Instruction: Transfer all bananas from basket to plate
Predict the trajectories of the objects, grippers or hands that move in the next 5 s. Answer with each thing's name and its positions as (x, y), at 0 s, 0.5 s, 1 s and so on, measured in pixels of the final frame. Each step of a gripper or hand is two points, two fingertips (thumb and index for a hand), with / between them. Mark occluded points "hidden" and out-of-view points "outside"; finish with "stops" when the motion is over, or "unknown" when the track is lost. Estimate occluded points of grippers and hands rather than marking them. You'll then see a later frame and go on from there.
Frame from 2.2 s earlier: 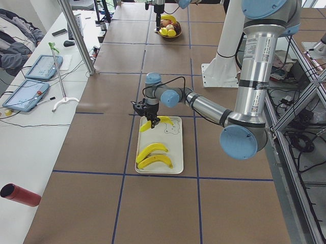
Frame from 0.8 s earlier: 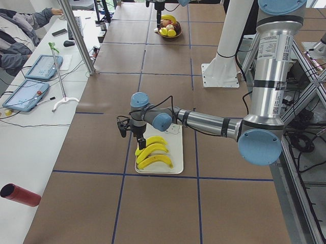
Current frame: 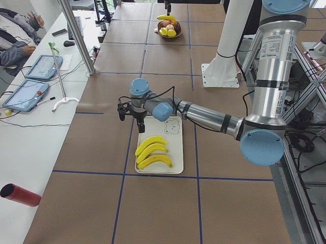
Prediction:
yellow banana: (168, 18) (168, 18) (168, 18) (168, 18) (168, 18) (168, 18) (166, 14) (164, 10) (159, 18) (156, 28) (158, 41)
hand on the left: (33, 47)/(36, 49) (26, 34)/(30, 35) (21, 25)/(26, 26) (21, 25)/(25, 26) (21, 25)/(25, 26) (21, 25)/(25, 26) (21, 25)/(25, 26) (21, 25)/(25, 26) (21, 25)/(25, 26) (21, 25)/(25, 26) outside
hand on the right: (38, 19)/(36, 16) (31, 24)/(29, 23) (27, 27)/(24, 28) (27, 26)/(23, 27) (27, 26)/(23, 27) (27, 26)/(23, 27) (27, 25)/(23, 27) (27, 25)/(23, 26) (27, 25)/(23, 26) (33, 23)/(31, 23) (50, 16)/(52, 15)
robot's left gripper: (141, 132)/(138, 119) (141, 131)/(139, 117) (141, 130)/(138, 117) (141, 131)/(139, 117) (141, 131)/(139, 117) (141, 131)/(139, 117) (141, 130)/(139, 117) (141, 128)/(139, 114) (142, 110)/(141, 98) (149, 85)/(147, 73) (153, 67)/(150, 54)
robot's right gripper: (169, 17)/(167, 11) (173, 19)/(171, 13) (174, 20)/(172, 15) (173, 21)/(172, 16) (172, 22)/(171, 17) (172, 21)/(171, 19) (172, 17)/(171, 15) (168, 14)/(167, 12) (162, 22)/(161, 22) (160, 36)/(159, 36) (161, 49)/(161, 48)

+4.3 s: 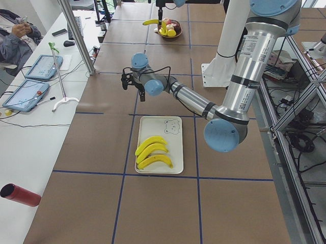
yellow banana: (155, 23) (157, 36) (159, 49) (159, 50) (159, 51) (159, 51) (158, 54) (156, 59) (152, 68) (142, 97) (146, 118)
hand on the right: (27, 25)/(23, 26) (44, 19)/(44, 18) (60, 13)/(63, 10) (51, 18)/(55, 16) (43, 22)/(47, 21) (39, 36)/(41, 38) (39, 41)/(40, 43) stops
robot's left gripper: (145, 93)/(143, 80) (151, 73)/(150, 60) (154, 61)/(151, 49) (155, 57)/(152, 45) (158, 58)/(155, 47) (158, 56)/(156, 49) (158, 55)/(156, 49) (157, 55)/(156, 51) (149, 70)/(147, 66) (137, 101)/(135, 97) (141, 131)/(138, 128)
robot's right gripper: (160, 31)/(159, 30) (160, 45)/(160, 44) (163, 53)/(163, 53) (166, 57)/(166, 57) (167, 57)/(167, 57) (167, 57)/(167, 57) (167, 57)/(167, 57) (165, 55)/(165, 54) (157, 48)/(159, 46) (153, 41)/(155, 37) (152, 31)/(152, 25)

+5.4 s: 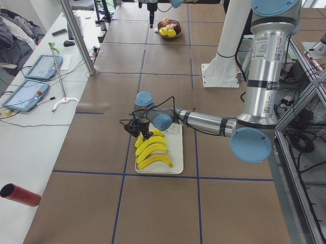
hand on the right: (39, 41)/(40, 43) (39, 41)/(40, 43) (39, 41)/(40, 43) outside outside outside outside outside outside outside (65, 19)/(69, 17)
robot's left gripper: (145, 141)/(138, 136) (143, 145)/(134, 134) (136, 158)/(134, 142) (134, 174)/(140, 156) (140, 171)/(146, 153) (143, 174)/(148, 157) (152, 182)/(156, 164) stops
robot's right gripper: (152, 29)/(152, 24) (151, 25)/(151, 19) (153, 16)/(151, 10) (158, 6)/(156, 1) (167, 2)/outside (167, 2)/outside (168, 2)/outside (168, 3)/outside (169, 3)/outside (172, 4)/outside (172, 4)/(171, 0)

